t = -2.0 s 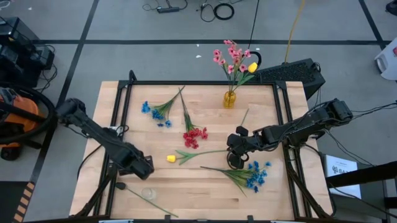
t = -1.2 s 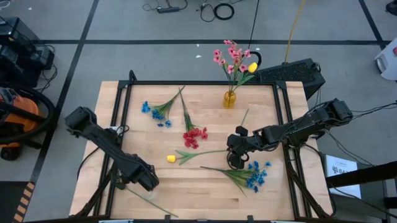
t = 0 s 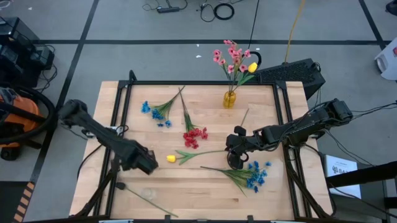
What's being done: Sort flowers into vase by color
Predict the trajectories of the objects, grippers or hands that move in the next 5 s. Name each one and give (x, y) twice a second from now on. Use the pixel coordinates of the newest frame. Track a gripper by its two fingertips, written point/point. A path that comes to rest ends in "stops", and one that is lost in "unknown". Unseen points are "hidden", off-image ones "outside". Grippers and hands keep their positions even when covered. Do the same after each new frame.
black tulip: (146, 199) (146, 199) (146, 199) (146, 199) (146, 199) (146, 199) (146, 199) (146, 199) (146, 199) (143, 196) (139, 192)
robot's left gripper: (132, 166)/(139, 164) (144, 146)/(150, 147) (147, 150)/(149, 156) (132, 161)/(130, 168) (131, 178)/(128, 185) (133, 185)/(129, 192) (133, 186)/(131, 193) (133, 186)/(131, 193) (131, 189)/(129, 193) (126, 190)/(125, 190) (123, 183)/(123, 183)

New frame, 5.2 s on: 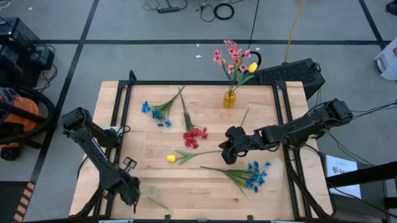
black tulip: (138, 190) (132, 192) (149, 183) (167, 146) (187, 133) (196, 129) (195, 132) (195, 133) (200, 136) (203, 137) (206, 139)
robot's left gripper: (119, 179)/(119, 179) (112, 180)/(112, 180) (126, 175)/(126, 176) (153, 145)/(153, 145) (171, 138)/(172, 138) (179, 137)/(179, 137) (178, 142)/(179, 142) (178, 142)/(179, 143) (184, 146)/(184, 146) (186, 146)/(187, 146) (186, 142)/(188, 144)
robot's right gripper: (219, 146)/(219, 146) (219, 146)/(219, 146) (218, 146)/(218, 146) (216, 147)/(216, 147) (213, 144)/(213, 144) (196, 135)/(196, 135) (190, 140)/(190, 140) (189, 143)/(189, 138) (189, 140)/(189, 136) (191, 136)/(191, 136) (193, 139)/(193, 139)

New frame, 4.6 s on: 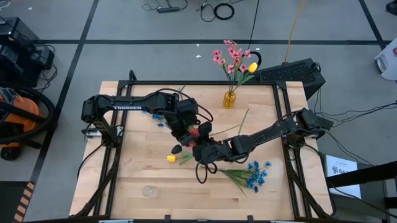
black tulip: (203, 138) (207, 139) (215, 143) (208, 142) (199, 134) (190, 132) (188, 131) (186, 130) (186, 129) (185, 127) (183, 125)
robot's left gripper: (187, 144)/(187, 145) (186, 140)/(188, 143) (176, 116)/(177, 119) (163, 120)/(163, 124) (174, 127)/(173, 132) (185, 130)/(184, 136) (187, 126)/(186, 131) (187, 124)/(186, 129) (186, 121)/(186, 124) (187, 122)/(187, 123) (187, 120)/(187, 120)
robot's right gripper: (191, 137)/(191, 137) (194, 139)/(194, 139) (204, 142)/(204, 142) (201, 145)/(201, 145) (192, 128)/(192, 128) (184, 134)/(184, 134) (184, 133)/(184, 133) (183, 130)/(183, 130) (183, 129)/(183, 129) (183, 128)/(183, 128) (184, 127)/(185, 126)

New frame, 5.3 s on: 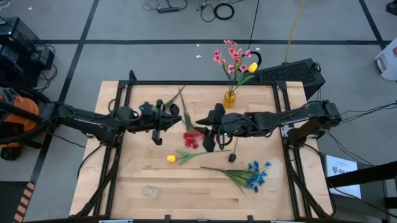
black tulip: (182, 124) (165, 140) (147, 156) (133, 168) (139, 173) (145, 173) (149, 175) stops
robot's left gripper: (182, 118)/(182, 118) (159, 125)/(159, 125) (137, 154)/(137, 154) (131, 162)/(131, 162) (137, 168)/(137, 168) (144, 168)/(144, 169) (146, 162)/(144, 168) (144, 159)/(141, 166) (142, 156)/(139, 163) (143, 151)/(141, 158) (142, 134)/(142, 141)
robot's right gripper: (194, 127)/(196, 122) (215, 141)/(217, 136) (216, 148)/(219, 144) (214, 151)/(217, 146) (212, 150)/(216, 146) (212, 150)/(216, 146) (211, 147)/(214, 143) (211, 149)/(215, 145) (226, 146)/(230, 141) (216, 151)/(218, 146) (207, 143)/(210, 139)

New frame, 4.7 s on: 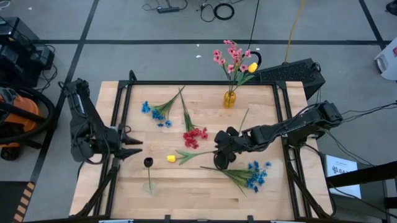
robot's left gripper: (143, 143)/(142, 150) (142, 131)/(143, 137) (141, 128)/(142, 134) (140, 127)/(142, 132) (142, 127)/(144, 133) (143, 126)/(145, 131) (143, 127)/(145, 133) (143, 129)/(144, 135) stops
robot's right gripper: (213, 152)/(215, 147) (202, 136)/(206, 133) (201, 131)/(204, 130) (203, 143)/(203, 143) (223, 150)/(223, 150) (229, 162)/(230, 162) (230, 175)/(230, 175) (227, 178)/(228, 178) (222, 176)/(227, 178) (223, 171)/(227, 173) (221, 177)/(225, 178)

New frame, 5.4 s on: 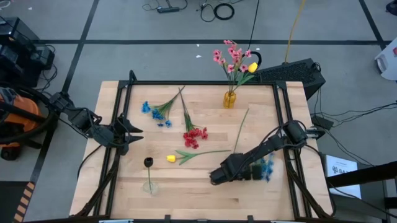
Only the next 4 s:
black tulip: (238, 137) (237, 134) (237, 134) (237, 132) (237, 132) (228, 129) (218, 128) (223, 134) (220, 130)
blue flower bunch: (246, 168) (244, 152) (244, 152) (243, 153) (242, 152) (232, 146) (225, 141) (230, 144) (223, 145)
yellow tulip: (193, 155) (193, 155) (193, 155) (193, 155) (193, 155) (186, 155) (176, 156) stops
robot's right gripper: (242, 177)/(246, 177) (241, 168)/(245, 167) (226, 165)/(229, 167) (220, 155)/(223, 157) (218, 153)/(221, 156) (219, 161)/(223, 162) (223, 170)/(224, 170) (226, 163)/(226, 163) (235, 162)/(235, 162)

